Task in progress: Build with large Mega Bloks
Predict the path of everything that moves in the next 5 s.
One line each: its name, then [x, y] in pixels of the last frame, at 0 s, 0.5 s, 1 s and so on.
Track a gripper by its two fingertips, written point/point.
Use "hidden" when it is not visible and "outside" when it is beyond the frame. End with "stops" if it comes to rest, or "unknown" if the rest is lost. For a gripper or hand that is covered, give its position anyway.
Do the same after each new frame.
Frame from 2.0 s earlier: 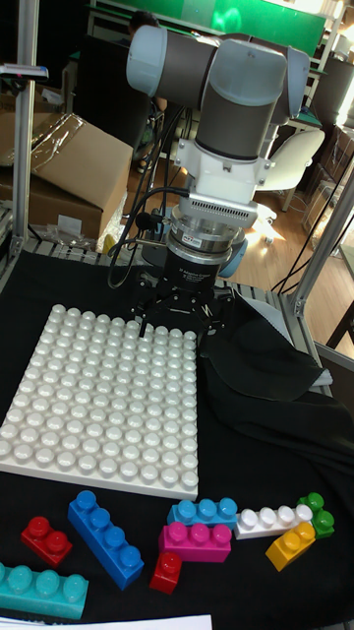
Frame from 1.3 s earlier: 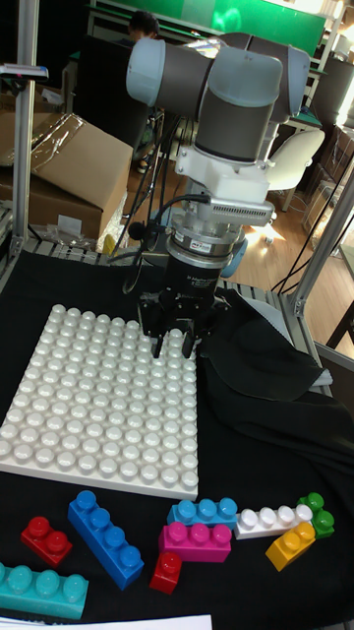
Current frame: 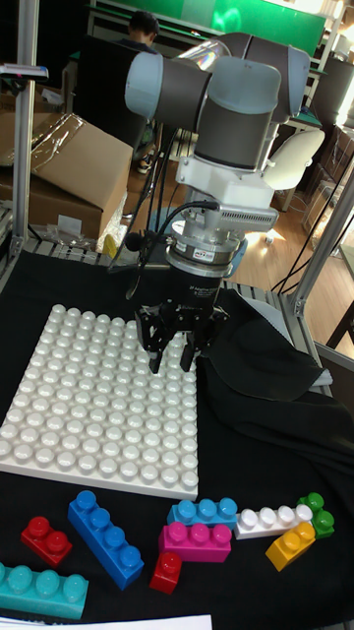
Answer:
black two-finger gripper: [154, 372]/[186, 370] [120, 393]/[151, 384] [85, 415]/[115, 399] [56, 432]/[86, 412] [34, 444]/[67, 422] [13, 456]/[47, 433] [0, 467]/[33, 443] [0, 486]/[19, 462] [0, 504]/[5, 480] [0, 514]/[0, 490] [0, 520]/[0, 496]

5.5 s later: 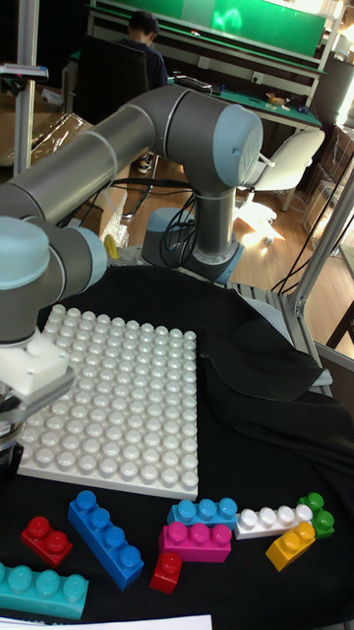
yellow four-stud block: hidden hidden hidden hidden hidden [0, 466] [2, 452] [6, 428] stops
black two-finger gripper: [0, 526]/[0, 502] [0, 526]/[0, 506] [0, 526]/[0, 510] [0, 519]/[0, 506] [0, 503]/[2, 491] [0, 486]/[12, 477] [0, 472]/[15, 467] [0, 455]/[15, 457] [0, 453]/[13, 456] [0, 451]/[11, 454] [0, 451]/[10, 454]

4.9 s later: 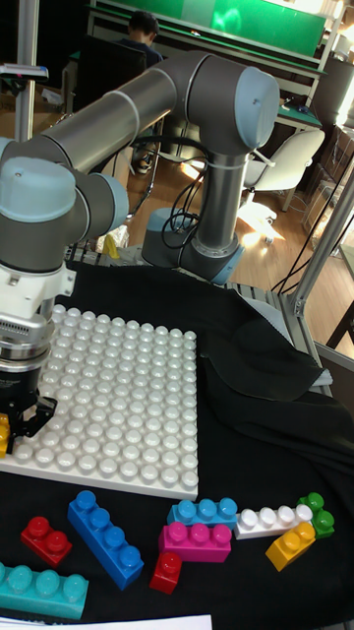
yellow four-stud block: [4, 426] [7, 427] [6, 425] [5, 423] [4, 421] [3, 418] [3, 417] [3, 420] [4, 423] [5, 426] [7, 427]
white studded baseplate: [108, 402] [108, 403] [108, 403] [108, 403] [106, 402] [103, 400] stops
black two-finger gripper: [0, 450]/[9, 453] [0, 452]/[14, 455] [0, 451]/[13, 453] [0, 448]/[12, 451] [0, 445]/[10, 447] [0, 441]/[8, 444] [0, 440]/[7, 443] [0, 444]/[8, 447] [0, 448]/[8, 451] [0, 450]/[13, 453] [0, 452]/[22, 455]

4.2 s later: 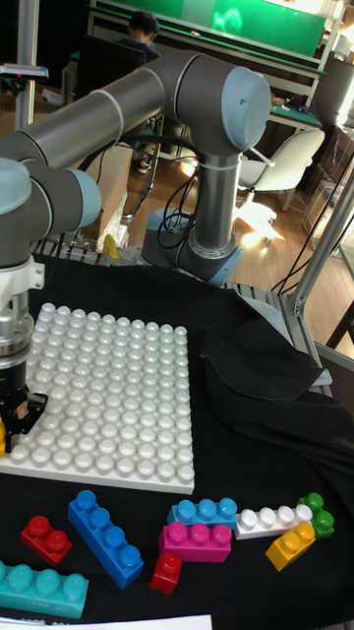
yellow four-stud block: [4, 425] [6, 426] [8, 428] [9, 428] [9, 428] [10, 429] [10, 431] [10, 433] [9, 432] [9, 428] [8, 425]
black two-finger gripper: [0, 450]/[8, 452] [0, 451]/[17, 454] [0, 452]/[25, 455] [0, 448]/[17, 450] [0, 442]/[5, 443] [0, 442]/[4, 443] [1, 445]/[6, 445] [1, 447]/[5, 448] [1, 444]/[5, 444] [3, 430]/[7, 431] [6, 417]/[10, 418]

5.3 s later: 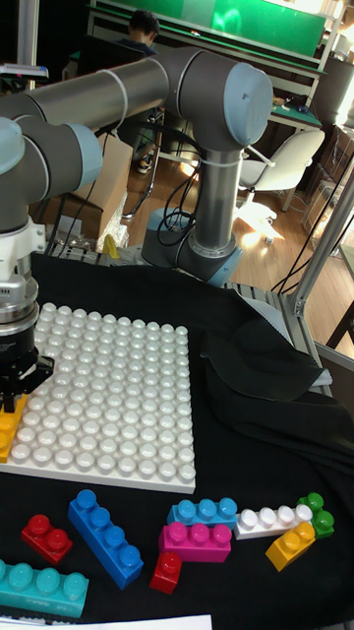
red two-stud block: [46, 540] [46, 540] [46, 540] [46, 540] [46, 540] [46, 540] [46, 540] [46, 540] [46, 540] [54, 538] [58, 522]
black two-finger gripper: [7, 412]/[12, 412] [6, 405]/[12, 405] [6, 402]/[12, 402] [7, 406]/[12, 407] [11, 411]/[16, 412] [8, 445]/[34, 440] [3, 487]/[54, 474] [2, 515]/[66, 497] [13, 532]/[65, 510] [29, 534]/[66, 515] [40, 519]/[67, 507]

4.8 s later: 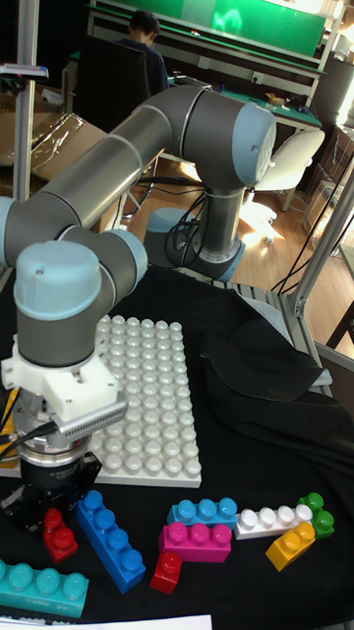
red two-stud block: [59, 536] [57, 502] [56, 473] [57, 464] [56, 452] [54, 444] [55, 446] [55, 448] [55, 449] [54, 451] [54, 452]
black two-finger gripper: [40, 533]/[66, 518] [40, 499]/[68, 490] [41, 470]/[70, 466] [44, 460]/[71, 460] [45, 449]/[71, 450] [42, 440]/[69, 441] [42, 440]/[70, 440] [42, 439]/[71, 439] [44, 439]/[68, 439] [49, 440]/[64, 439] [54, 440]/[59, 440]

